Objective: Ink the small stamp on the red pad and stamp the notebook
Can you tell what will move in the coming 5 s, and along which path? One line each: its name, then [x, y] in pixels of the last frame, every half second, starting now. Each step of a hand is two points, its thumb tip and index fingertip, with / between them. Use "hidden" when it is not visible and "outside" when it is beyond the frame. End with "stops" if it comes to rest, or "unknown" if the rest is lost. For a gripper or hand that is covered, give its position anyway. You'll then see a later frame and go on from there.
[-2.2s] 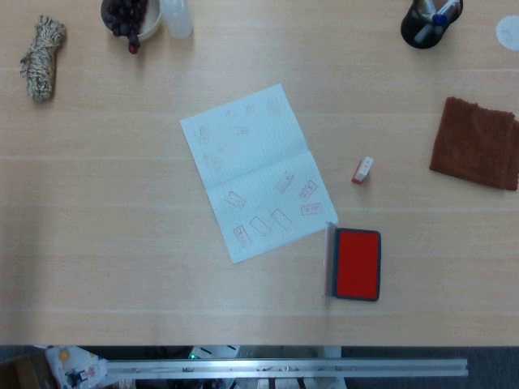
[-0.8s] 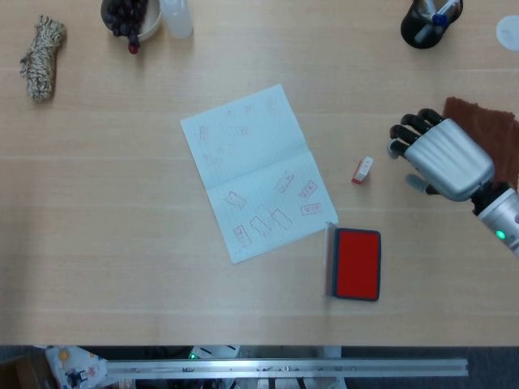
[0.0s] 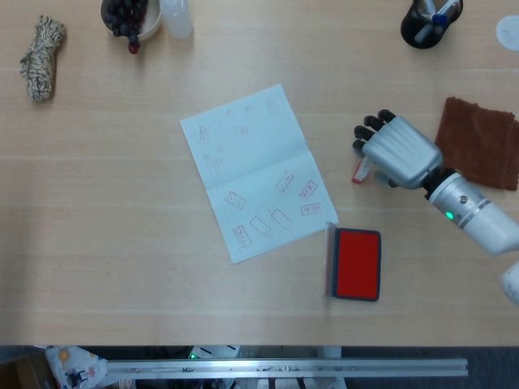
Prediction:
small white and red stamp: [362, 170] [362, 170] [362, 171] [359, 176] [355, 182] [370, 220] [363, 238] [362, 246] [363, 247] [364, 247] [364, 236]
five-fingered robot hand: [377, 173]/[361, 154] [369, 173]/[356, 157] [366, 173]/[356, 160] [364, 177]/[354, 164] [363, 182]/[352, 168] [375, 222]/[363, 209] [369, 239]/[355, 229] [367, 244]/[350, 237] [368, 246]/[347, 239] [369, 246]/[348, 239] [370, 238]/[356, 228]

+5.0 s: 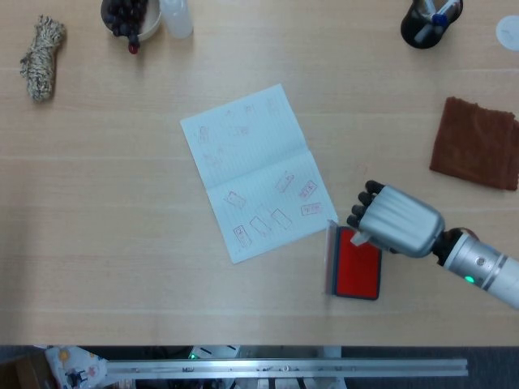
small white and red stamp: [364, 235] [337, 187] [306, 165] [295, 155] [292, 144] [288, 146] stops
five-fingered robot hand: [370, 237]/[357, 227] [347, 189]/[337, 176] [313, 166]/[302, 154] [301, 156]/[289, 143] [297, 146]/[285, 132] [293, 146]/[279, 133] [292, 146]/[277, 134] stops

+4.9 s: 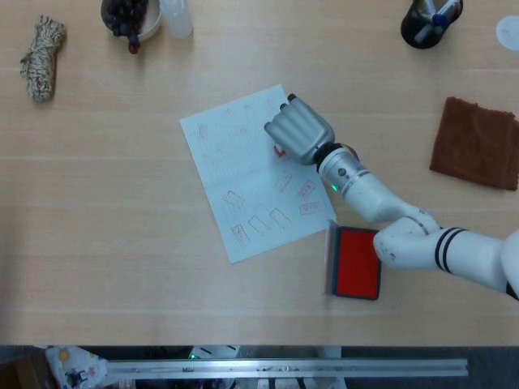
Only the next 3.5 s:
small white and red stamp: [285, 148] [292, 145] [314, 139] [357, 160] [376, 175] [381, 180] [385, 181] [386, 181]
five-fingered robot hand: [290, 148]/[276, 135] [298, 146]/[283, 133] [320, 142]/[308, 128] [363, 162]/[352, 149] [382, 177]/[370, 164] [387, 182]/[374, 168] [393, 182]/[378, 164] [438, 160]/[428, 141]

